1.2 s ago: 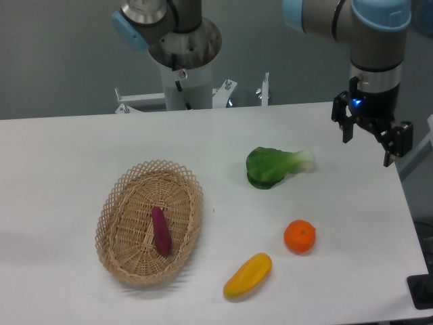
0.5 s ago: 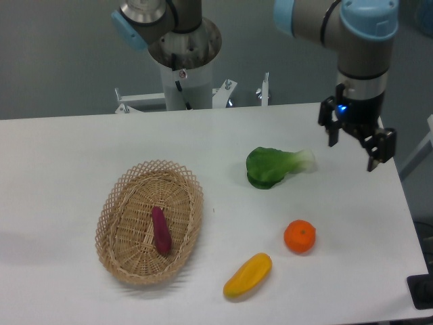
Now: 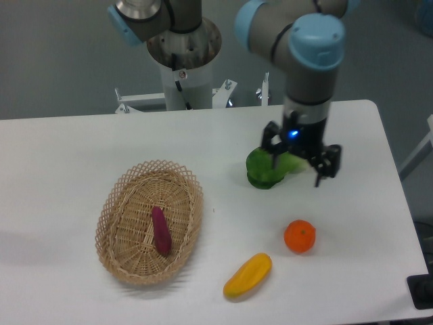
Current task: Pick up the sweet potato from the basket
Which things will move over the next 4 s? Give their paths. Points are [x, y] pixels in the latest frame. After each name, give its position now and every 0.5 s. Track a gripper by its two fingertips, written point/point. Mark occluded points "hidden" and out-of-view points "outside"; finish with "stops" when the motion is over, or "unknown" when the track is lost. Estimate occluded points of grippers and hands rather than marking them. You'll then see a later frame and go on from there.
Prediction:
purple sweet potato: [161, 231] [161, 231] [161, 231] [161, 231] [161, 231] [161, 233] [162, 234] [222, 225] [283, 215]
gripper: [317, 182]/[276, 166] [244, 202]/[206, 188] [181, 220]/[145, 211] [177, 233]/[142, 225] [182, 235]/[147, 229] [174, 238]/[157, 235] [173, 239]/[161, 236] [202, 244]/[189, 241] [294, 218]/[279, 214]

